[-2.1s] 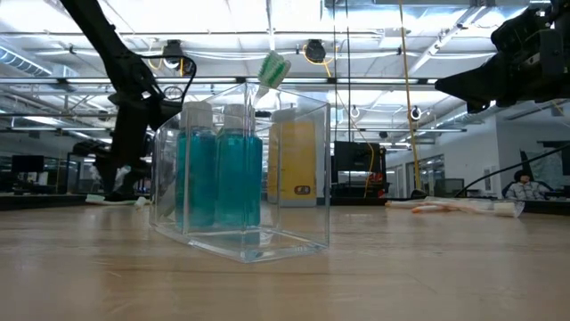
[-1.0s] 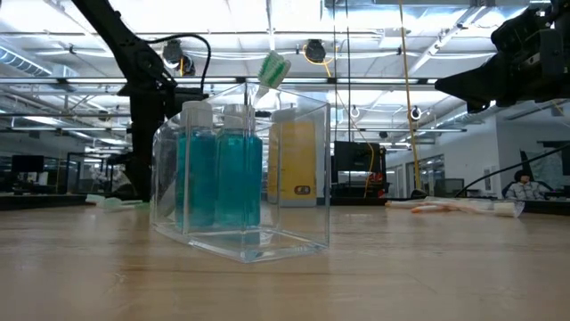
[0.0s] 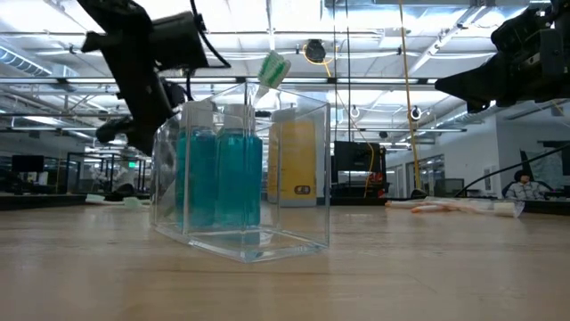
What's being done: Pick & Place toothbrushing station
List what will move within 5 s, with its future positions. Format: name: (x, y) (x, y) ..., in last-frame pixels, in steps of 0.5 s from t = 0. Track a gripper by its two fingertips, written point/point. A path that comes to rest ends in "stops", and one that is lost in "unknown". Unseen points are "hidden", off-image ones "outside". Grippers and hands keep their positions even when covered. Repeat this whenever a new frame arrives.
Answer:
green and white toothbrush: (146, 203) (146, 203) (146, 203) (149, 203) (153, 203) (158, 202) (163, 202) stops
robot's left gripper: (174, 168)/(187, 166) (143, 155)/(159, 150) (118, 152)/(132, 153) (82, 183)/(119, 181) (129, 191)/(164, 177) (136, 211)/(169, 194) (158, 208)/(189, 191) (159, 220)/(190, 204) (162, 222)/(189, 209) (168, 222)/(183, 216) (170, 222)/(177, 219)

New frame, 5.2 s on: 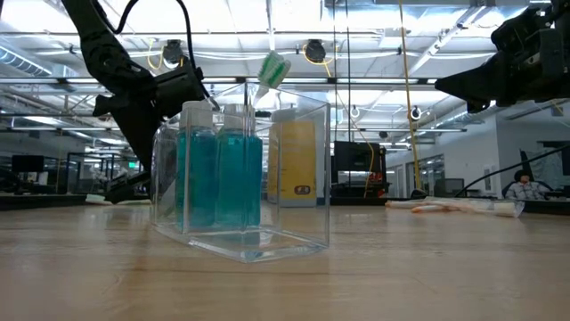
green and white toothbrush: (166, 202) (176, 142) (186, 81) (208, 55) (231, 60) (236, 77) (231, 95) (221, 113) (212, 130) stops
robot's left gripper: (174, 219)/(180, 217) (203, 158)/(206, 157) (233, 52)/(235, 50) outside outside (279, 12)/(279, 10) (280, 23)/(280, 20) (279, 28)/(280, 21) (269, 31)/(274, 14) (220, 32)/(234, 17) (183, 55)/(199, 52)

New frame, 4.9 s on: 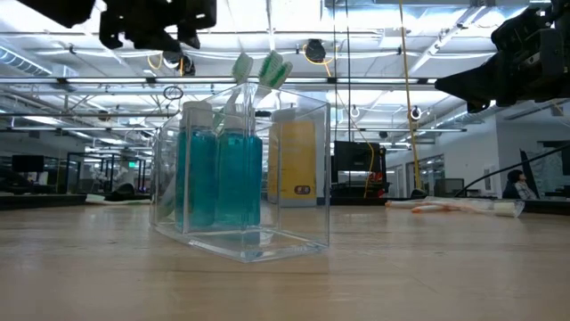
green and white toothbrush: (123, 201) (123, 201) (123, 201) (123, 201) (123, 201) (123, 201) (123, 201) (142, 201) (171, 201) hidden hidden
robot's left gripper: (182, 49)/(200, 45) (244, 107)/(250, 102) (176, 156)/(178, 156) (148, 175)/(148, 175) (132, 192)/(133, 192) (130, 198)/(130, 198) (134, 195)/(134, 196) (134, 206)/(134, 206) (191, 188)/(191, 188) (169, 157)/(169, 157) (143, 195)/(162, 199)

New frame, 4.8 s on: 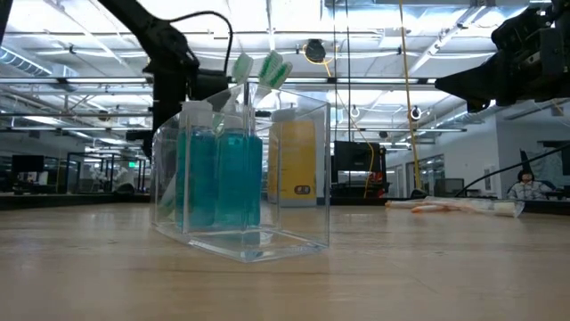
robot's left gripper: (163, 183)/(171, 186) (150, 200)/(173, 204) (210, 198)/(229, 195) (219, 171)/(225, 174) (207, 187)/(205, 193) (209, 196)/(202, 203) (212, 203)/(202, 212) (211, 207)/(203, 211) (215, 207)/(212, 209) (233, 197)/(235, 198) (232, 191)/(235, 192)

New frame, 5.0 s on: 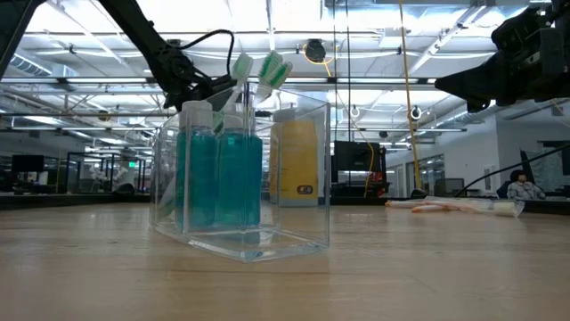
green and white toothbrush: hidden hidden hidden hidden hidden hidden (216, 1) (215, 10) (227, 50) (222, 79) (217, 108)
robot's left gripper: (232, 191)/(235, 192) (233, 201)/(235, 204) (232, 202)/(232, 202) (240, 196)/(240, 196) (252, 167)/(252, 167) (269, 73)/(269, 73) outside outside outside (245, 26)/(246, 26) (248, 45)/(248, 45)

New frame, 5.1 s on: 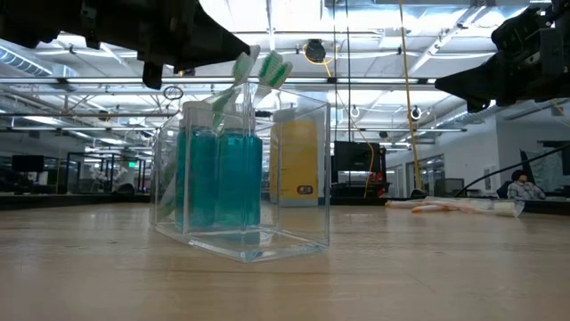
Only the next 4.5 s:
robot's left gripper: (248, 48)/(248, 48) (249, 53)/(252, 48) (245, 35)/(255, 18) outside outside outside outside outside (216, 35)/(216, 12) (215, 39)/(215, 15)
robot's right gripper: (439, 92)/(439, 93) (439, 92)/(439, 93) (439, 92)/(439, 93) (439, 93)/(439, 93) (439, 92)/(439, 92) (439, 91)/(439, 92) (438, 74)/(437, 75) (438, 60)/(438, 60) (439, 56)/(439, 56) (449, 35)/(449, 36)

